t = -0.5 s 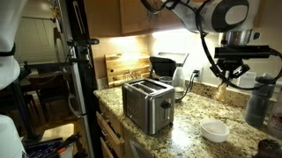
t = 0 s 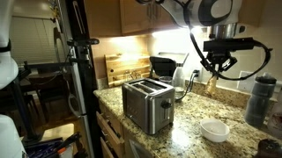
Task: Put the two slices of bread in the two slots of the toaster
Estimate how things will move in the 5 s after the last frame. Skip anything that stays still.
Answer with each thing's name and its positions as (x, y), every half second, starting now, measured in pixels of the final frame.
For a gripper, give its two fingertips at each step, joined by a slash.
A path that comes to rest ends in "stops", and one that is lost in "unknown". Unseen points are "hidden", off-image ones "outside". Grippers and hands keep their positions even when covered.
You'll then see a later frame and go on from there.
slice of bread: (211, 85) (206, 83) (200, 80) (194, 78) (189, 77) (183, 76) (179, 74) (175, 72) (172, 70) (168, 70) (164, 71)
gripper: (217, 79)/(214, 79) (209, 77)/(207, 77) (204, 73)/(202, 73) (199, 71)/(196, 71) (191, 71)/(189, 71) (188, 69)/(186, 69) (185, 66)/(183, 66) (179, 65)/(177, 65) (176, 64)/(174, 64) (172, 64)/(171, 64) (168, 65)/(166, 65)

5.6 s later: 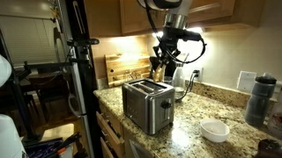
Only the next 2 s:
slice of bread: (159, 73) (156, 77) (154, 84) (153, 91) (153, 91)
gripper: (164, 68)/(162, 68) (161, 71)/(159, 70) (158, 73)/(155, 73) (162, 73)/(152, 72) (166, 71)/(151, 69)

